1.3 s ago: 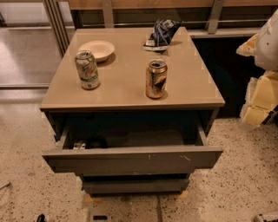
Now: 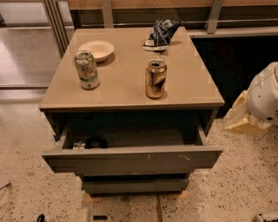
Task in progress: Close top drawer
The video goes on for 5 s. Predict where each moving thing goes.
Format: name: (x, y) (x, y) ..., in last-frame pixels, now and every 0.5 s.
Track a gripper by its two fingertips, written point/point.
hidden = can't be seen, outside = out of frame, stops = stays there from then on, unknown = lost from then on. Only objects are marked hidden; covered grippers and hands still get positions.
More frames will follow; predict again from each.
grey top drawer: (132, 148) (132, 148) (132, 148) (132, 148) (132, 148) (132, 148) (132, 148) (132, 148) (132, 148) (132, 143) (132, 137)
robot gripper with yellow fingers: (225, 129)/(224, 123) (214, 147)/(213, 142) (205, 157)/(204, 153) (192, 165)/(192, 161) (179, 172)/(178, 168) (172, 175)/(172, 171) (172, 171)/(172, 168) (169, 166)/(169, 162) (165, 161)/(166, 157) (163, 155)/(163, 151) (160, 147)/(161, 143)

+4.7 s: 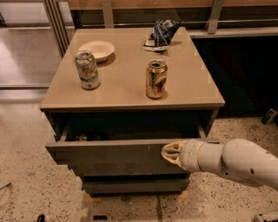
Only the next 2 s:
grey top drawer: (132, 141) (132, 135) (132, 132) stops
robot gripper with yellow fingers: (162, 153)/(162, 150) (159, 143)/(160, 140) (161, 142)/(162, 139) (166, 146)/(166, 142) (170, 149)/(171, 145)

